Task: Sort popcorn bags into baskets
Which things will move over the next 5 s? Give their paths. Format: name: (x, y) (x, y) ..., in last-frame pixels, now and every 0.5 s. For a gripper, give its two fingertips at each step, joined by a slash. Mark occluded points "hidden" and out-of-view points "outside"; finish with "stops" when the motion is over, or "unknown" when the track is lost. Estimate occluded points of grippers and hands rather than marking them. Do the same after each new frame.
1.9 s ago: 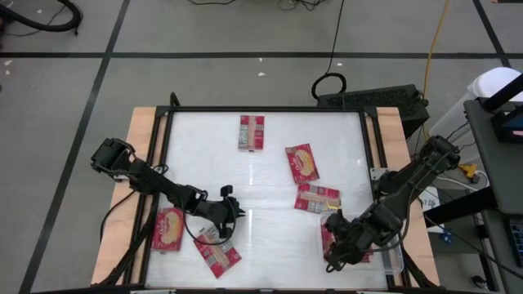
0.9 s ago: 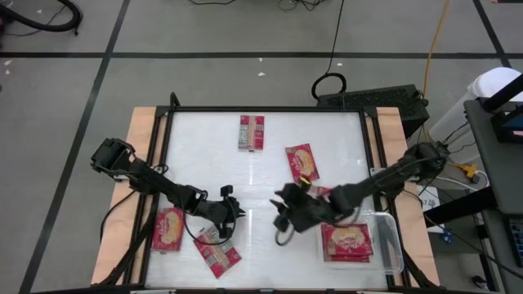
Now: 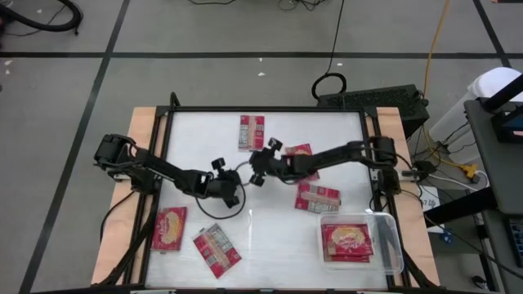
red popcorn bag: (252, 132) (252, 132) (252, 132) (253, 135) (253, 144) (251, 154) (249, 160) (249, 162) (249, 163) (250, 171) (251, 178)
robot's left gripper: (239, 176)/(240, 178) (231, 179)/(232, 181) (231, 185)/(233, 187) (235, 182)/(236, 184) (239, 180)/(240, 185) (236, 168)/(239, 181) (237, 173)/(238, 181) (237, 174)/(237, 174) (239, 169)/(239, 169) (237, 168)/(237, 168) (243, 172)/(243, 172)
robot's right gripper: (252, 159)/(256, 153) (255, 152)/(258, 143) (253, 155)/(257, 144) (259, 151)/(259, 150) (254, 169)/(254, 169) (252, 183)/(252, 183) (250, 185)/(250, 185) (247, 181)/(247, 181) (252, 174)/(254, 169) (255, 181)/(259, 171) (256, 181)/(258, 177)

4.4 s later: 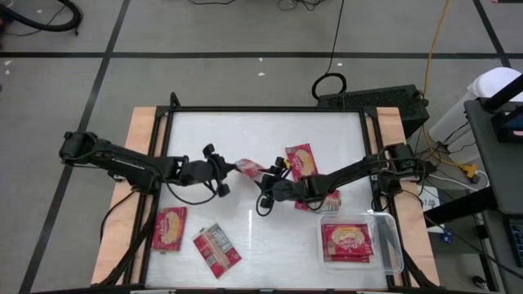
red popcorn bag: (250, 170) (251, 177) (252, 178) (255, 172) (260, 165) (263, 160) (263, 157) (260, 160) (257, 162) (257, 162) (257, 166)
robot's left gripper: (236, 166)/(236, 166) (241, 172)/(241, 172) (243, 172)/(243, 173) (238, 162)/(242, 173) (230, 159)/(234, 168) (227, 164)/(229, 174) (230, 160)/(233, 175) (242, 162)/(244, 177) (245, 167)/(245, 171) (243, 167)/(243, 167) (243, 173)/(243, 173)
robot's right gripper: (255, 180)/(258, 170) (257, 182)/(258, 176) (256, 179)/(257, 178) (257, 174)/(257, 173) (261, 171)/(261, 170) (269, 163)/(269, 163) (270, 161)/(270, 160) (266, 165)/(266, 165) (264, 167)/(264, 166) (268, 168)/(270, 163) (277, 170)/(280, 163)

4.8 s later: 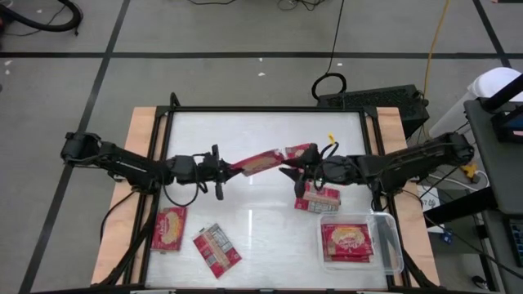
red popcorn bag: (257, 163) (257, 171) (256, 180) (257, 180) (258, 181) (269, 186) (301, 198) (332, 212) (346, 234) (345, 239) (347, 241)
robot's left gripper: (244, 168)/(244, 169) (242, 175)/(242, 176) (242, 183)/(242, 184) (244, 183)/(244, 184) (244, 183)/(244, 184) (245, 182)/(246, 194) (244, 191)/(244, 202) stops
robot's right gripper: (279, 169)/(282, 162) (268, 175)/(271, 168) (258, 178)/(258, 170) (259, 181)/(259, 174) (265, 182)/(265, 182) (278, 188)/(278, 187) (307, 203)/(307, 202) (344, 213)/(344, 213) (361, 230)/(361, 229) (362, 238)/(362, 237) (359, 241)/(359, 238)

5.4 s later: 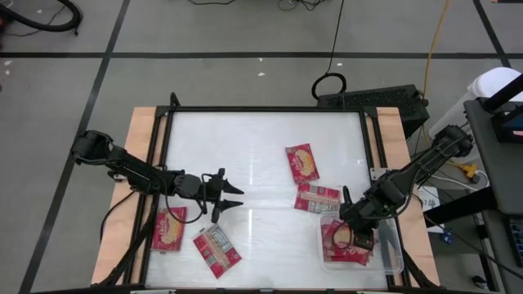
red popcorn bag: (317, 198) (317, 198) (317, 198) (317, 198) (317, 198) (317, 198) (317, 198) (316, 201) (282, 206) (276, 204) (273, 204)
robot's right gripper: (359, 242)/(360, 235) (362, 231)/(364, 225) (338, 205)/(340, 200) (319, 183)/(322, 178) (307, 192)/(308, 185) (295, 196)/(297, 189) (293, 195)/(295, 188) (307, 204)/(310, 197) (269, 206)/(271, 200) (280, 195)/(282, 187) (295, 200)/(297, 194)

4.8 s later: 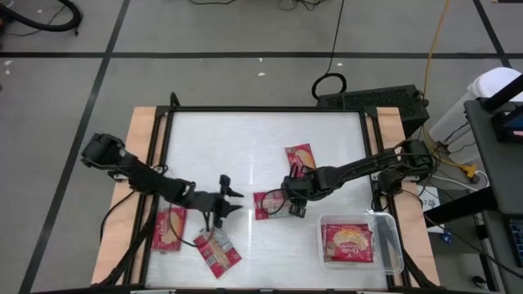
red popcorn bag: (275, 204) (270, 204) (270, 204) (270, 204) (270, 200) (269, 190) (269, 181) (269, 177) (269, 176) (272, 180) (286, 182)
robot's left gripper: (243, 196)/(241, 206) (256, 199)/(250, 207) (250, 197)/(244, 203) (256, 197)/(250, 201) (253, 195)/(253, 195) (254, 178)/(254, 178) (253, 171)/(253, 171) (254, 172)/(254, 172) (256, 174)/(256, 174) (257, 178)/(257, 181) (247, 161)/(252, 175)
robot's right gripper: (293, 197)/(295, 190) (290, 204)/(292, 198) (289, 204)/(292, 198) (289, 204)/(291, 197) (285, 193)/(287, 187) (280, 176)/(284, 169) (278, 184)/(281, 177) (272, 188)/(276, 176) (276, 178)/(278, 172) (280, 180)/(280, 179) (292, 180)/(292, 178)

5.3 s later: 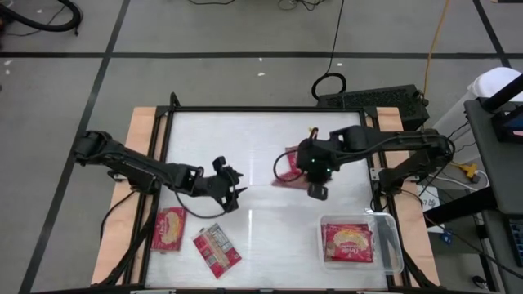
red popcorn bag: (296, 183) (326, 207) (348, 226) (352, 234) (349, 239) stops
robot's left gripper: (243, 174)/(247, 186) (242, 183)/(244, 193) stops
robot's right gripper: (304, 182)/(305, 181) (339, 211)/(339, 209) (354, 227)/(354, 225) (355, 233)/(355, 232) (352, 234)/(352, 230) (353, 234)/(353, 226) (346, 220)/(347, 212) (317, 189)/(320, 181) (290, 170)/(293, 163) (292, 176)/(296, 170) (290, 179)/(294, 174)

